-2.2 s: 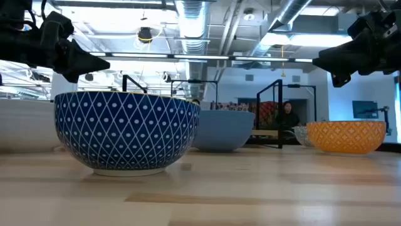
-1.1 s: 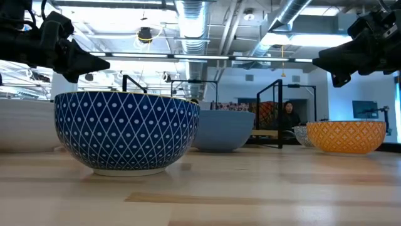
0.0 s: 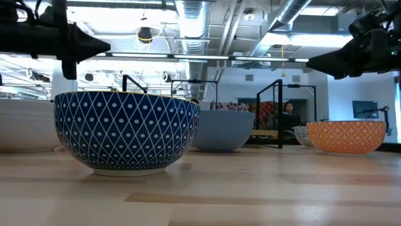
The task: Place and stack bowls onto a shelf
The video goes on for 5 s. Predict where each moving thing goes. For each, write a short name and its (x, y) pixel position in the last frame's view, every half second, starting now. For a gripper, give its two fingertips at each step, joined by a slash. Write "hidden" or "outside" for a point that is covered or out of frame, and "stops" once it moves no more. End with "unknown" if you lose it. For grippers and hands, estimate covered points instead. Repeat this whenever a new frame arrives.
robot's left gripper: (110, 46)/(110, 46) (116, 26)/(116, 26) (106, 41)/(108, 41) (91, 86)/(101, 85) (62, 91)/(73, 93) (48, 118)/(61, 119) (64, 109)/(76, 108) (63, 127)/(67, 128) (70, 102)/(70, 102) (98, 64)/(98, 64) (115, 60)/(115, 60)
robot's right gripper: (310, 63)/(307, 66) (309, 38)/(307, 49) (310, 34)/(308, 46) (279, 35)/(283, 52) (269, 59)/(276, 73) (268, 71)/(276, 84) (268, 70)/(276, 84) (268, 71)/(276, 85) (269, 72)/(275, 83) (270, 74)/(274, 81) (269, 69)/(270, 71)

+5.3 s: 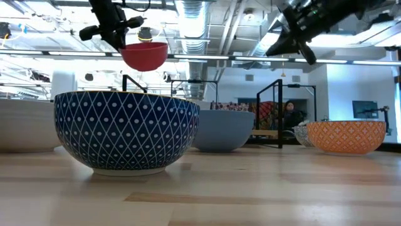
red bowl: (144, 56) (163, 45) (189, 35) (200, 38) (211, 67) (228, 108) (231, 114) stops
robot's left gripper: (126, 55)/(126, 55) (151, 45)/(151, 45) (176, 30)/(176, 30) (182, 26)/(182, 26) (171, 48)/(177, 48) (157, 89)/(162, 90) (141, 97)/(146, 99) (146, 96)/(152, 97) (143, 68)/(150, 67) (123, 52)/(130, 50) (101, 67)/(107, 66)
robot's right gripper: (266, 54)/(266, 54) (247, 41)/(248, 43) (214, 9)/(221, 15) (213, 32)/(218, 33) (223, 75)/(223, 75) (239, 112)/(239, 112) (241, 111)/(242, 111) (233, 105)/(238, 105) (226, 76)/(231, 79) (250, 47)/(254, 55) (283, 79)/(286, 84)

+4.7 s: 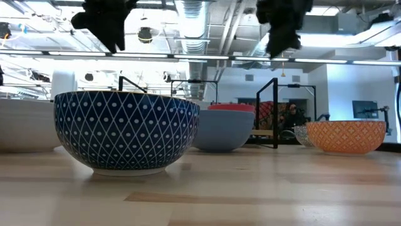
cream bowl: (26, 126) (26, 126) (26, 126) (26, 126) (26, 126) (88, 92) (156, 59) (187, 64) (196, 70) (222, 83) (226, 94)
robot's left gripper: (116, 54)/(122, 51) (89, 81)/(95, 81) (79, 96)/(87, 96) (73, 97)/(82, 95) (72, 120)/(82, 118) (93, 94)/(93, 94) (138, 55)/(138, 55) (164, 64)/(164, 64) (170, 64)/(170, 64) (168, 56)/(169, 60) (155, 62)/(161, 65)
robot's right gripper: (267, 53)/(271, 61) (276, 95)/(279, 98) (270, 106)/(273, 107) (257, 87)/(259, 90) (255, 85)/(261, 92) (238, 51)/(242, 59) (218, 26)/(221, 37) (205, 51)/(208, 60) (211, 70)/(211, 71) (228, 82)/(228, 82) (233, 94)/(233, 94)

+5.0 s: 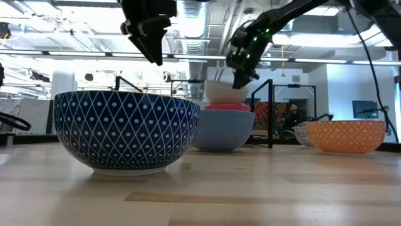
cream bowl: (226, 94) (228, 109) stops
plain gray-blue bowl: (219, 131) (219, 131) (219, 131) (219, 131) (219, 131) (218, 131) (217, 116) (226, 57) (229, 48) (232, 38) (228, 41)
robot's left gripper: (155, 62)/(161, 65) (148, 67)/(155, 68) (134, 71)/(142, 73) (143, 77)/(154, 76) (178, 104)/(193, 100) (181, 128)/(190, 127) (188, 117)/(188, 116) (207, 46)/(207, 46) (209, 42)/(209, 42) (190, 27)/(198, 23) (162, 11)/(172, 8)
robot's right gripper: (233, 94)/(233, 94) (231, 101)/(234, 102) (236, 103)/(240, 104) (232, 88)/(237, 89) (255, 68)/(260, 72) (266, 48)/(271, 54) (257, 47)/(261, 54) (239, 46)/(242, 53) (242, 55)/(243, 55) (238, 50)/(238, 50) (229, 42)/(229, 42)

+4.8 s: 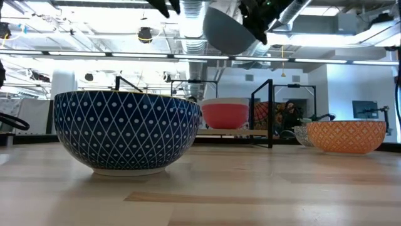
plain gray-blue bowl: (228, 31) (228, 55) (228, 78) (227, 95) (227, 104) stops
robot's left gripper: (171, 17)/(180, 13) (147, 9)/(156, 6) (144, 14)/(153, 12) (142, 14)/(152, 11) (142, 13)/(152, 10) (138, 11)/(148, 10) (138, 12)/(149, 10) (117, 25)/(125, 22) (2, 59)/outside outside outside
robot's right gripper: (232, 43)/(232, 43) (232, 57)/(232, 57) (234, 86)/(234, 86) (233, 91)/(234, 92) (233, 76)/(237, 80) (237, 82)/(240, 85) (242, 91)/(243, 93) (237, 54)/(239, 58) (229, 43)/(231, 47) (233, 46)/(235, 51) (232, 46)/(235, 51)

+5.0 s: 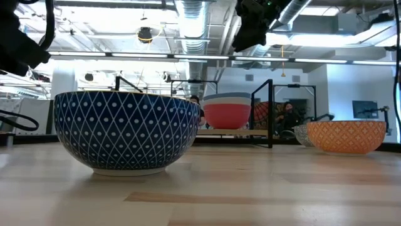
green bowl: hidden hidden (43, 95) (102, 65) (156, 37) (179, 24) (186, 23) (187, 24) (187, 29) (197, 25) (208, 28)
robot's left gripper: outside outside outside (89, 58)/(89, 58) (144, 34)/(144, 34) (162, 24)/(162, 24) (168, 25)/(168, 25) (171, 29)/(171, 29) (168, 31)/(168, 31) (178, 26)/(178, 26) (185, 26)/(187, 25)
robot's right gripper: (232, 46)/(235, 51) (232, 46)/(235, 51) (232, 45)/(235, 51) (229, 38)/(231, 45) (221, 9)/(224, 18) outside/(221, 3) (211, 12)/(218, 14) (207, 7)/(214, 9) (206, 1)/(212, 3) (209, 17)/(216, 17) (220, 26)/(221, 26)

